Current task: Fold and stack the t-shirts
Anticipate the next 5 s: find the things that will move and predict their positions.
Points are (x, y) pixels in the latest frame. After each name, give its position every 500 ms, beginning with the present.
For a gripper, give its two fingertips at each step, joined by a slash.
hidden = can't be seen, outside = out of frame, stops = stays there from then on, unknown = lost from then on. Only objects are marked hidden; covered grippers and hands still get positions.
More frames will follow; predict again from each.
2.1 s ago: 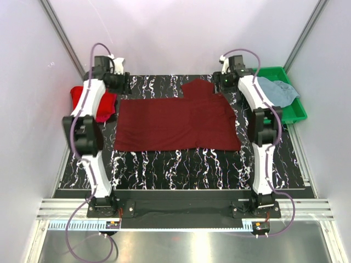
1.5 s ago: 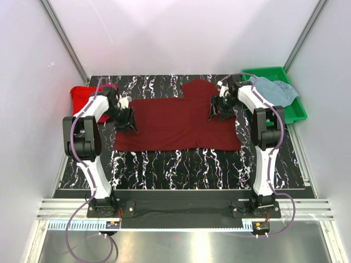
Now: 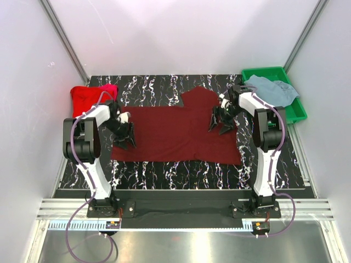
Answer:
left gripper: (135, 147)/(126, 148) (132, 113)/(120, 114) (131, 116)/(120, 114) (131, 114)/(121, 113) (132, 112)/(122, 110) (127, 109)/(120, 108) (122, 105)/(118, 105) (124, 107)/(121, 107) (124, 107)/(122, 107) (125, 104)/(123, 104) (122, 100)/(120, 100)
right gripper: (208, 131)/(219, 134) (211, 102)/(222, 104) (210, 99)/(219, 99) (210, 97)/(219, 98) (211, 94)/(218, 97) (211, 95)/(217, 98) (211, 96)/(216, 98) (211, 97)/(215, 98) (212, 97)/(214, 98) (217, 95)/(218, 96) (221, 91)/(223, 92)

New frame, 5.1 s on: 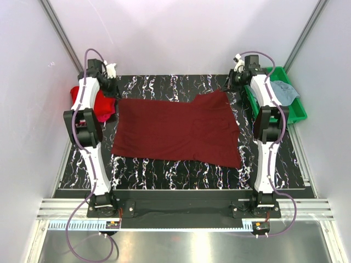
maroon t-shirt: (178, 129) (178, 133) (177, 137) (177, 139) (177, 141) stops
left gripper: (121, 99)/(119, 99) (119, 105)/(117, 106) (117, 111)/(116, 111) (115, 115)/(114, 115) (115, 120)/(114, 121) (115, 131)/(113, 131) (115, 131)/(111, 132) (119, 125)/(114, 125) (134, 127)/(130, 127) (134, 138)/(130, 138) (131, 139)/(128, 139)
right gripper: (222, 90)/(224, 91) (224, 99)/(226, 100) (226, 109)/(227, 110) (227, 119)/(229, 120) (227, 130)/(229, 131) (228, 137)/(230, 138) (228, 139)/(231, 140) (224, 135)/(231, 136) (221, 127)/(228, 128) (212, 129)/(219, 129) (209, 129)/(216, 128)

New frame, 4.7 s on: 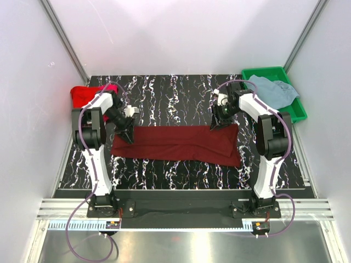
left gripper: (133, 143)/(130, 143) (129, 135)/(127, 135) (142, 139)/(140, 139) (144, 140)/(142, 140) (146, 140)/(144, 140) (146, 142)/(144, 142) (147, 142)/(145, 142) (147, 142)/(145, 142) stops
right gripper: (210, 130)/(217, 129) (209, 128)/(216, 127) (200, 126)/(206, 125) (201, 128)/(206, 127) (203, 129)/(206, 128) (202, 137)/(205, 136) (200, 151)/(203, 150) (196, 140)/(199, 138) (206, 138)/(209, 137) (215, 143)/(218, 142) (219, 147)/(223, 145)

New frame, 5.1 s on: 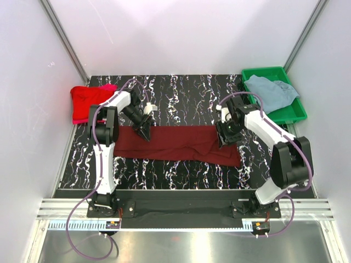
right gripper: (219, 148)/(223, 146) (217, 135)/(220, 133) (221, 143)/(224, 142) (223, 150)/(226, 149) (216, 141)/(223, 139) (217, 142)/(222, 140) (220, 145)/(223, 144) (216, 155)/(220, 153) (206, 153)/(220, 154) (206, 137)/(222, 137) (207, 130)/(223, 129)

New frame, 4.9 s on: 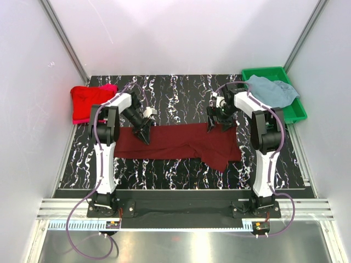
maroon t-shirt: (179, 143) (180, 132) (181, 124) stops
left gripper: (149, 145)/(147, 145) (151, 137)/(149, 137) (148, 123)/(146, 123) (147, 119)/(145, 119) (150, 128)/(148, 128) (150, 128)/(148, 128) stops
right gripper: (207, 132)/(223, 131) (207, 117)/(222, 117) (208, 113)/(223, 112) (208, 114)/(220, 111) (195, 130)/(202, 133) (196, 137)/(204, 141) (194, 138)/(203, 142) (196, 136)/(204, 139) (199, 135)/(204, 138) (197, 135)/(201, 137) (198, 137)/(205, 139)

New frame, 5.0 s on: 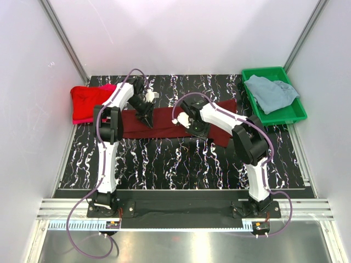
right gripper: (199, 138)/(206, 140) (200, 137)/(206, 139) (200, 134)/(204, 136) (197, 137)/(204, 140) (198, 138)/(207, 141) (200, 138)/(207, 140) (202, 138)/(207, 139) (200, 135)/(204, 137) (195, 144)/(204, 148) (200, 126)/(208, 128) (210, 119)/(220, 116)

